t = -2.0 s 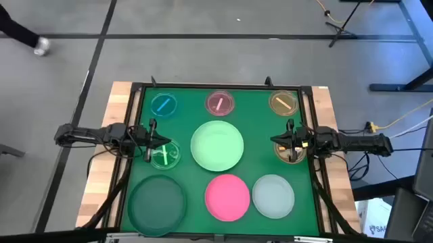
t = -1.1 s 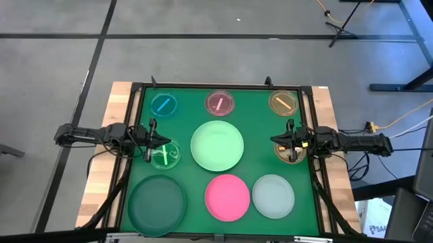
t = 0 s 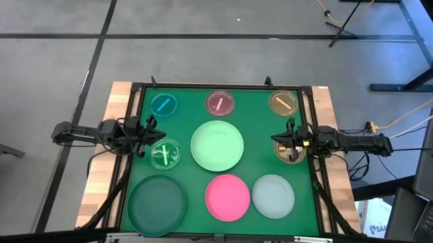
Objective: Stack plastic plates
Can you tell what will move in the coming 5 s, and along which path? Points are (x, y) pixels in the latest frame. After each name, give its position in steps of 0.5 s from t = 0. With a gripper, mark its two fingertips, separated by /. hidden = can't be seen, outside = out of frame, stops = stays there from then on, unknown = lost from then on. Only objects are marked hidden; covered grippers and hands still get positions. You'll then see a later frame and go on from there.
robot's left gripper: (166, 135)/(166, 135) (176, 140)/(176, 140) (186, 144)/(186, 144) (185, 145)/(184, 151) (176, 155)/(176, 160) (171, 168)/(171, 174) (167, 176)/(167, 182) (166, 175)/(166, 180) (164, 176)/(164, 182) stops
robot's right gripper: (272, 137)/(272, 137) (275, 129)/(275, 129) (275, 126)/(275, 126) stops

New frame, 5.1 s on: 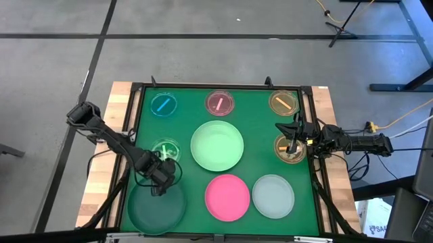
dark green plate: (156, 205) (156, 205) (157, 205) (157, 205) (158, 206) (163, 207) (170, 208) (180, 203) (191, 190) (203, 173) (211, 157)
robot's left gripper: (161, 174)/(162, 180) (161, 175)/(161, 181) (162, 172)/(163, 178) (164, 172)/(164, 177) (165, 175)/(165, 181) (166, 178)/(166, 180) (168, 179)/(168, 180) (174, 176)/(174, 176) (182, 166)/(182, 166) (191, 149)/(191, 149) (197, 136)/(197, 136)

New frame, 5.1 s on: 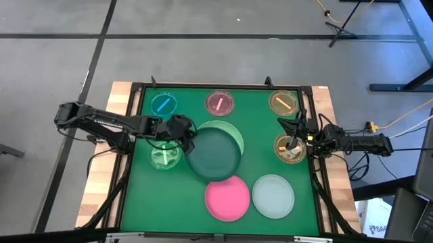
dark green plate: (212, 154) (216, 145) stops
robot's left gripper: (197, 134)/(197, 134) (200, 123)/(200, 124) (200, 126)/(202, 128) (197, 129)/(199, 133) (194, 147)/(195, 151) (193, 156)/(194, 161) (200, 166)/(202, 172) (210, 185)/(212, 191) (218, 196)/(222, 202) (204, 186)/(209, 191) (204, 185)/(209, 189)
robot's right gripper: (278, 119)/(278, 119) (279, 118)/(279, 118) (279, 117)/(279, 117) (279, 117)/(279, 117) (279, 117)/(279, 117) (278, 120)/(278, 120) (281, 121)/(281, 121) (281, 127)/(281, 127) (277, 145)/(277, 145) (276, 149)/(276, 149) (276, 148)/(276, 148)

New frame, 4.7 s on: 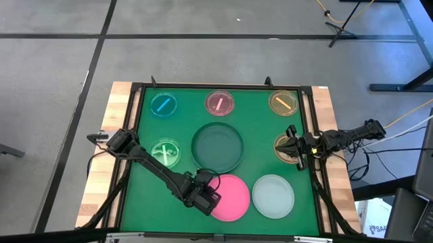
bright pink plate: (227, 198) (227, 198) (225, 200) (225, 198) (227, 179) (230, 160) (230, 146) (224, 142) (219, 145) (219, 151) (219, 151)
robot's left gripper: (205, 185)/(211, 190) (204, 185)/(209, 188) (208, 185)/(209, 185) (210, 181)/(210, 181) (212, 166)/(212, 166) (215, 142)/(215, 142) (213, 134)/(213, 134) (208, 125)/(208, 125) (205, 132)/(206, 132) (204, 135)/(207, 138) (202, 148)/(206, 153)
robot's right gripper: (276, 148)/(276, 148) (276, 148)/(276, 148) (276, 148)/(276, 148) (276, 147)/(276, 147) (277, 144)/(277, 144) (280, 138)/(279, 135) (281, 146)/(279, 138) (281, 149)/(278, 141) (280, 148)/(278, 140) (278, 144)/(276, 136) (276, 146)/(275, 135)

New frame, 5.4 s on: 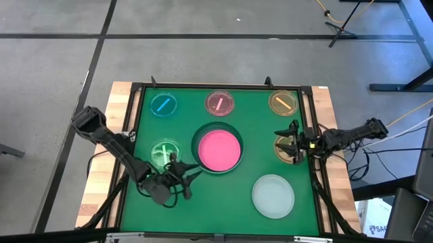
pale gray plate: (273, 196) (273, 196) (273, 196) (273, 198) (273, 201) (274, 200) (271, 198) (254, 186) (230, 161) (220, 148) (219, 150)
robot's left gripper: (200, 166)/(203, 171) (211, 174)/(211, 181) stops
robot's right gripper: (276, 144)/(275, 133) (273, 155)/(273, 144) (272, 170)/(272, 160) (266, 177)/(266, 168) (268, 180)/(267, 173) (267, 181)/(266, 174) (266, 178)/(266, 178) (253, 165)/(253, 165) (235, 132)/(235, 132) (227, 129)/(227, 128) (224, 132)/(226, 127)

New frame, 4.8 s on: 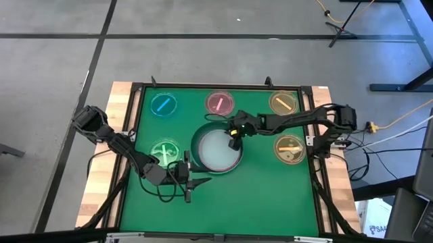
small translucent orange plate: (290, 148) (290, 148) (290, 148) (290, 148) (289, 144) (278, 140) (278, 139) (279, 138) (278, 136) (273, 130) (254, 128)
robot's left gripper: (211, 172)/(212, 178) (210, 171)/(210, 178) (200, 163)/(200, 170) (203, 154)/(204, 160) (202, 158)/(203, 165) (202, 161)/(202, 168) (200, 166)/(200, 172) stops
robot's right gripper: (225, 132)/(225, 130) (239, 140)/(241, 131) (266, 157)/(270, 150) (275, 154)/(280, 148) (276, 152)/(277, 151) (254, 150)/(254, 150) (255, 153)/(255, 152) (267, 154)/(270, 148) (271, 148)/(272, 147) (268, 142)/(268, 142) (256, 138)/(256, 138)

